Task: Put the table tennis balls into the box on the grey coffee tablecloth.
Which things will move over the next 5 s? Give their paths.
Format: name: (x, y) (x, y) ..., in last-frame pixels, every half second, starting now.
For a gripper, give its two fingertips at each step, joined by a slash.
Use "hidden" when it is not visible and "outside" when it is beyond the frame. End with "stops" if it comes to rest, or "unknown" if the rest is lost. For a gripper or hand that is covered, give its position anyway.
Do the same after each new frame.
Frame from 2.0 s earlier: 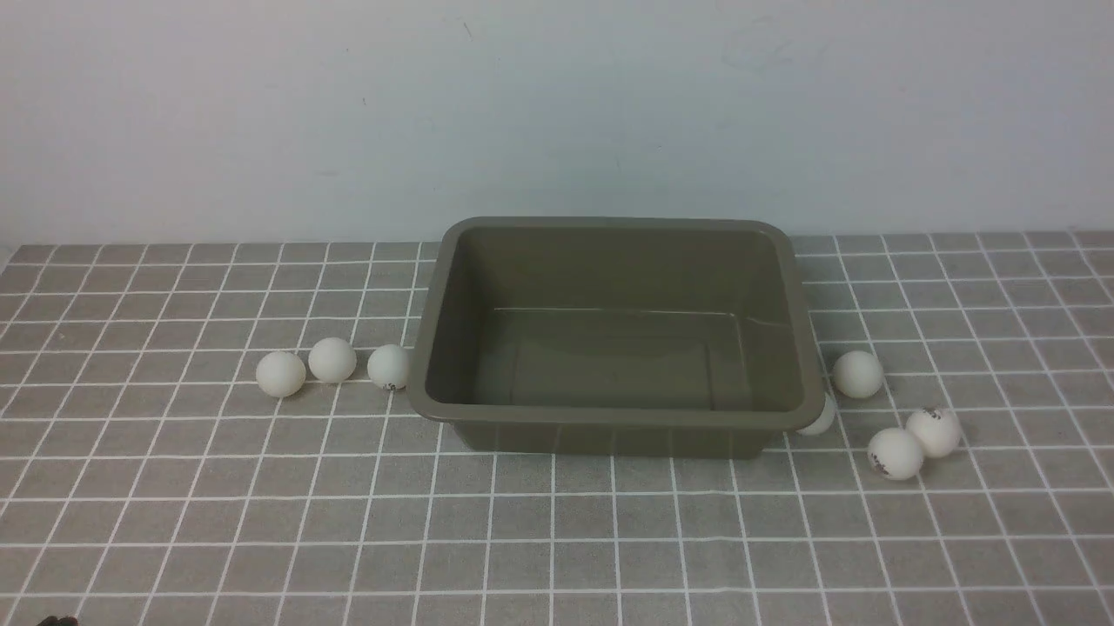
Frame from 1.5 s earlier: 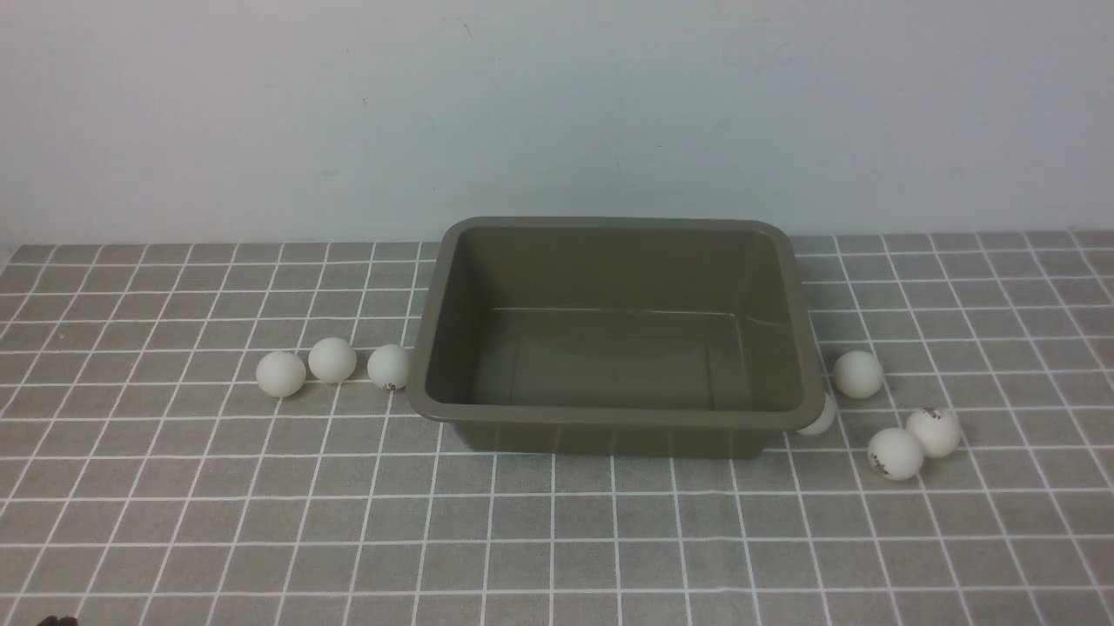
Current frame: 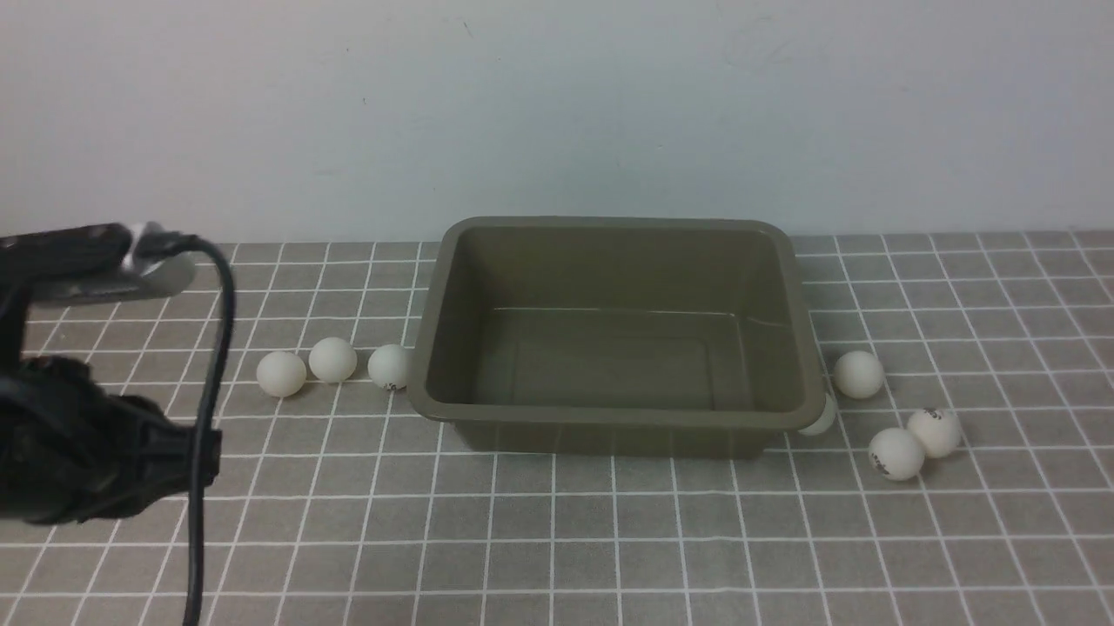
white table tennis ball: (280, 374) (280, 374) (280, 374) (256, 374) hidden (491, 403) (493, 412) stops
white table tennis ball: (332, 360) (332, 360) (332, 360) (334, 358) (334, 358) (334, 358) (334, 358) (334, 358) (324, 358) (338, 219) (533, 372)
white table tennis ball: (933, 431) (933, 431) (933, 431) (933, 431) (933, 431) (933, 431) (901, 325) (802, 264) (731, 370) (728, 351) (726, 353)
white table tennis ball: (895, 454) (895, 454) (895, 454) (895, 454) (895, 454) (895, 454) (919, 473) (940, 487) (940, 487) (935, 485) (947, 487)
robot's left gripper: (203, 468)/(203, 468) (227, 365)/(249, 364) (244, 362)/(296, 358) (246, 373)/(287, 371) (399, 259)/(438, 264) (393, 248)/(457, 259) (105, 210)/(105, 210) (263, 317)/(283, 316) (305, 356)/(356, 359) (338, 227)/(377, 228) (484, 293)/(539, 303)
robot's right gripper: outside outside outside outside (1012, 384)/(1061, 389) (914, 407)/(981, 419) (944, 401)/(992, 412) (779, 248)/(825, 251) (881, 201)/(949, 189) (1062, 383)/(1102, 389) (917, 486)/(993, 492)

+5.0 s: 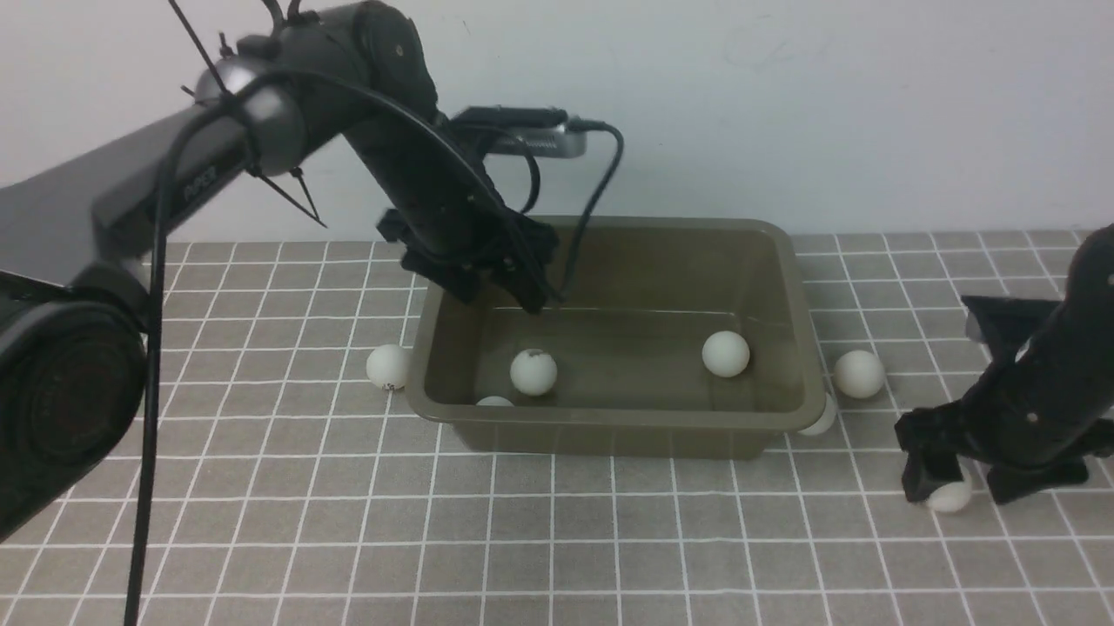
white table tennis ball: (494, 417) (494, 417) (491, 416) (485, 415) (484, 417) (467, 412) (494, 412) (516, 407) (531, 409) stops
white table tennis ball: (533, 372) (600, 387) (654, 387) (669, 366) (672, 349) (585, 337) (498, 330) (567, 351) (587, 353) (591, 351) (575, 348)
white table tennis ball: (390, 367) (390, 367) (387, 367) (410, 338) (508, 270) (475, 303) (480, 303) (491, 304) (517, 309) (559, 311) (584, 312)
white table tennis ball: (726, 353) (724, 362) (721, 363) (719, 359) (719, 360) (646, 356) (590, 360) (624, 353) (632, 353) stops
white table tennis ball: (947, 487) (885, 336) (669, 309) (508, 343) (501, 306) (526, 367) (550, 391) (566, 390) (571, 386) stops
white table tennis ball: (858, 374) (858, 374) (858, 374) (858, 374) (858, 374) (858, 374) (869, 311) (579, 369) (484, 407) stops
olive plastic box: (616, 336) (616, 336) (616, 336) (616, 336) (616, 336) (562, 330) stops
robot's left gripper: (484, 293)/(539, 303) (260, 232)/(261, 232) (348, 358)/(403, 359) (333, 332)/(370, 338) (494, 275)/(538, 285) (434, 287)/(463, 297) (372, 143)/(372, 143) (314, 296)/(314, 296) (364, 338)/(364, 338) (361, 349)/(361, 349) (206, 263)/(206, 263)
robot's right gripper: (917, 486)/(993, 492) (944, 245)/(997, 252) (765, 250)/(833, 251) (842, 229)/(920, 216) (932, 301)/(1009, 306) (846, 353)/(911, 362) (838, 316)/(879, 323) (651, 236)/(702, 230) (849, 328)/(873, 332) (786, 396)/(850, 397) (794, 285)/(837, 292)

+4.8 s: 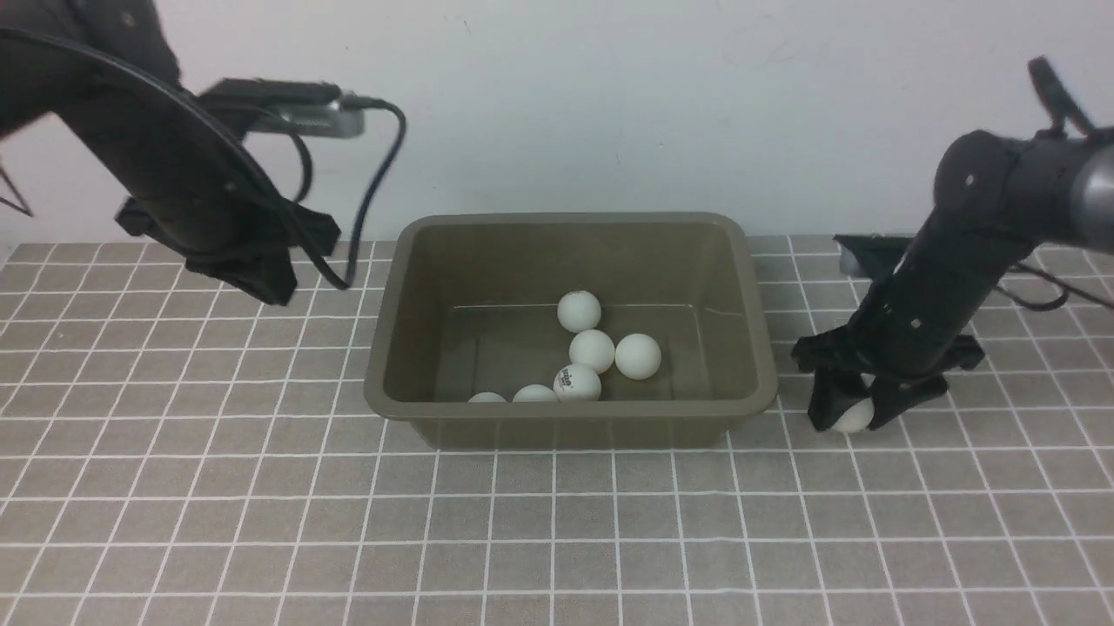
white table tennis ball: (592, 351) (549, 342) (506, 333) (470, 342) (455, 372) (457, 380) (461, 372) stops
white table tennis ball: (580, 313) (592, 312) (604, 310) (608, 310) (606, 311) (613, 312) stops
white table tennis ball: (849, 409) (785, 368) (721, 327) (682, 303) stops
robot's left gripper: (288, 294)/(288, 294) (157, 318)/(157, 318) (84, 388)/(84, 388) (119, 347)/(119, 347) (116, 331)/(116, 331) (25, 457)/(25, 457) (79, 525)/(79, 525) (41, 603)/(41, 603) outside stops
robot's right gripper: (819, 419)/(861, 420) (673, 214)/(716, 214) outside outside outside outside outside outside outside outside outside

